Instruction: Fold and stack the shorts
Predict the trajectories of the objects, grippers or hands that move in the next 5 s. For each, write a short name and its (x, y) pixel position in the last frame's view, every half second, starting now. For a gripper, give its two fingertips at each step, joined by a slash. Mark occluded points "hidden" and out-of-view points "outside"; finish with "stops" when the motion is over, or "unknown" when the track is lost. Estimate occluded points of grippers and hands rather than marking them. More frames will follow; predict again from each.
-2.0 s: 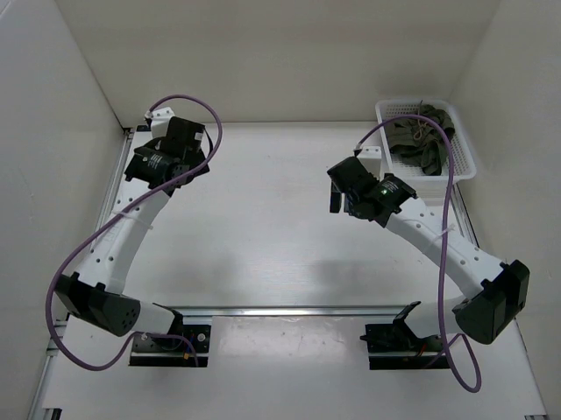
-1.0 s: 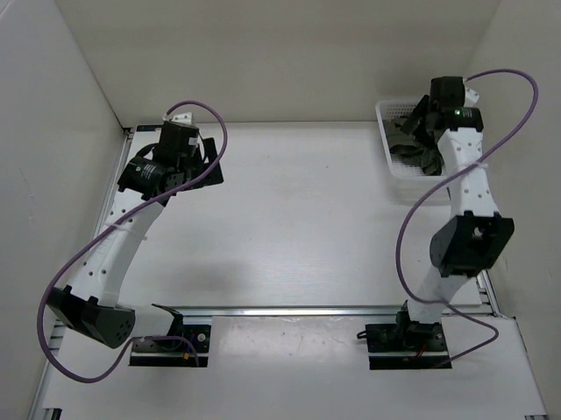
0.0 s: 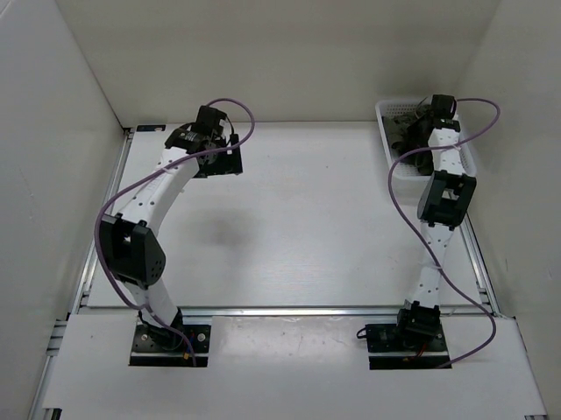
olive green shorts: (417, 138) (410, 93) (312, 216) (308, 220) (308, 220) (308, 220) (308, 219) (325, 217) (340, 220) (341, 220) (315, 207)
robot's left gripper: (207, 175)/(235, 172) (203, 172)/(230, 165) (190, 170)/(217, 160) (237, 218)/(264, 214) (243, 243)/(271, 240) (215, 240)/(241, 231) (219, 244)/(243, 238) (261, 239)/(287, 237) (293, 245)/(319, 245) (302, 236)/(302, 236) (209, 107)/(209, 107)
robot's right gripper: (405, 136)/(405, 136) (424, 57)/(424, 57) (314, 190)/(339, 192) (332, 217)/(359, 223) (328, 231)/(351, 238) (287, 247)/(308, 250) (295, 230)/(295, 230) (367, 198)/(367, 198) (390, 205)/(390, 205) (388, 205)/(388, 205) (383, 115)/(383, 115)

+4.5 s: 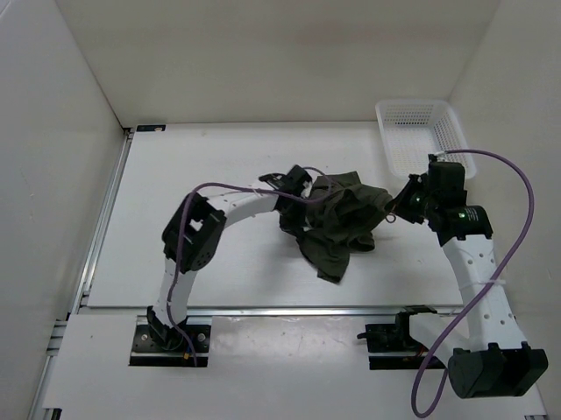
olive green shorts: (342, 220) (316, 208) (291, 195) (284, 193) (283, 193) (282, 191) (278, 176) (286, 211) (288, 220) (288, 220) (282, 222)
robot's left gripper: (302, 236)/(302, 236) (209, 107)/(209, 107) (175, 203)/(196, 189) (175, 242)/(196, 224) (180, 231)/(197, 214) (192, 216)/(192, 216) (186, 167)/(186, 167) (182, 238)/(204, 221) (214, 184)/(236, 174) (235, 187)/(237, 187) (222, 195)/(222, 195)
robot's right gripper: (388, 205)/(388, 205) (383, 114)/(383, 114) (374, 190)/(394, 197) (360, 229)/(378, 244) (320, 245)/(335, 259) (317, 240)/(317, 240) (351, 178)/(351, 178) (359, 257)/(379, 269) (360, 228)/(360, 228) (355, 219)/(358, 221) (339, 222)/(342, 223)

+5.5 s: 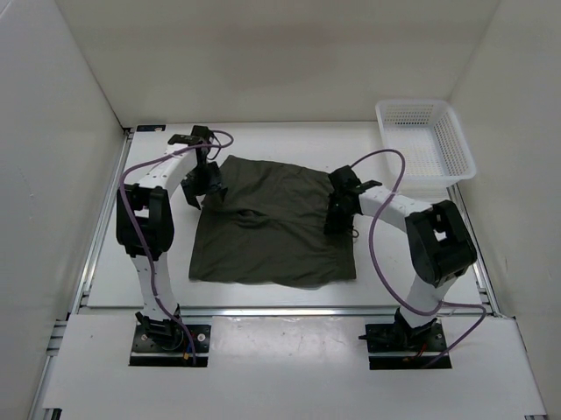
olive green shorts: (275, 225) (275, 225) (275, 225) (275, 225) (276, 223) (280, 204) (279, 213) (274, 234) stops
robot's left gripper: (200, 208)/(221, 199) (212, 150)/(234, 141) (221, 163)/(243, 154) (232, 160)/(236, 157) (229, 153)/(229, 153) (217, 116)/(217, 116) (202, 148)/(202, 148) (186, 257)/(208, 239) (189, 254)/(208, 240) (191, 250)/(207, 238) (189, 243)/(208, 230)
robot's right gripper: (326, 230)/(331, 231) (333, 175)/(353, 180) (343, 177)/(361, 181) (351, 185)/(353, 185) (353, 178)/(353, 178) (357, 157)/(357, 157) (356, 182)/(356, 182) (344, 241)/(369, 243) (347, 237)/(354, 239) (341, 255)/(345, 256) (351, 225)/(378, 235)

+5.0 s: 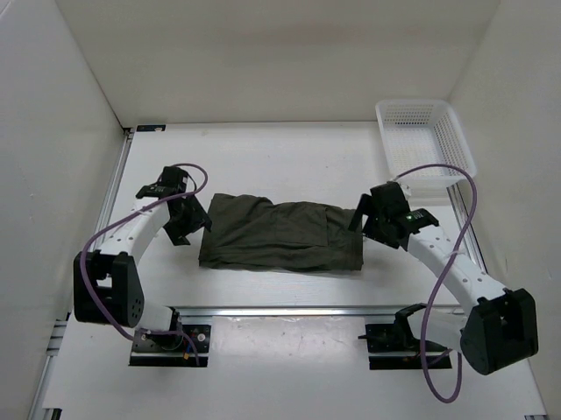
olive green shorts: (278, 234) (278, 234) (279, 234) (289, 233) (286, 231) (266, 230) (254, 230) (253, 230) (253, 229) (253, 229) (247, 225)
robot's left gripper: (189, 242)/(209, 230) (190, 242)/(210, 231) (191, 242)/(210, 230) (192, 238)/(212, 227) (198, 239)/(217, 229) (200, 239)/(220, 229) (201, 239)/(220, 229) (189, 222)/(211, 205) (220, 214)/(246, 205) (235, 218)/(235, 218) (222, 211)/(223, 211)
robot's right gripper: (353, 227)/(380, 238) (350, 248)/(369, 263) (354, 251)/(356, 253) (368, 237)/(368, 237) (356, 216)/(356, 216) (289, 192)/(289, 192) (247, 215)/(247, 215) (233, 231)/(258, 213) (291, 220)/(314, 215) (293, 228)/(313, 225) (282, 233)/(284, 233)

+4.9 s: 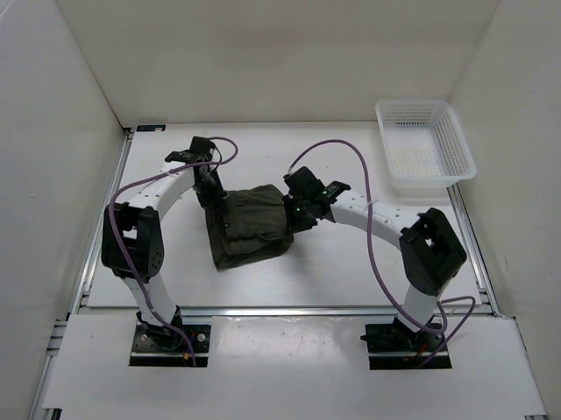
olive green shorts: (249, 226) (242, 224) (241, 224) (241, 224) (240, 223) (228, 221) (222, 223) stops
robot's left gripper: (225, 211)/(225, 211) (208, 223)/(228, 215) (209, 245)/(231, 234) (224, 236)/(224, 236) (222, 226)/(222, 226) (204, 216)/(204, 216) (194, 232)/(194, 232) (198, 209)/(201, 208) (210, 204)/(210, 204) (197, 198)/(216, 189) (167, 182)/(193, 171)
robot's right gripper: (287, 231)/(290, 231) (269, 244)/(281, 241) (271, 234)/(293, 227) (282, 238)/(305, 232) (284, 237)/(307, 231) (280, 235)/(301, 229) (251, 240)/(252, 240) (252, 232)/(255, 231) (248, 242)/(251, 242) (249, 238)/(275, 228) (323, 213)/(356, 211)

